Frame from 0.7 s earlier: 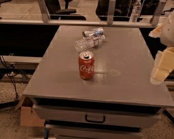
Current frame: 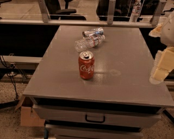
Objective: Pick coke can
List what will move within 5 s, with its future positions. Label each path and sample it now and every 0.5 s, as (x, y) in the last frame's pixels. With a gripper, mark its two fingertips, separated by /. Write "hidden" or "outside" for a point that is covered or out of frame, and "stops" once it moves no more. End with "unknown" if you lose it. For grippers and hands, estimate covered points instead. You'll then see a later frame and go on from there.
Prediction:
red coke can: (86, 65) (86, 65) (86, 65) (86, 65) (86, 65) (86, 65) (86, 65) (86, 65) (86, 65) (85, 64) (86, 57)
robot gripper: (152, 81)/(150, 34) (139, 84)/(142, 40) (125, 87)/(135, 46) (118, 84)/(130, 43) (107, 86)/(123, 47) (93, 86)/(113, 51) (85, 85)/(107, 53) (80, 82)/(101, 53) (74, 79)/(93, 53) (72, 68)/(85, 53) (74, 59)/(84, 47)

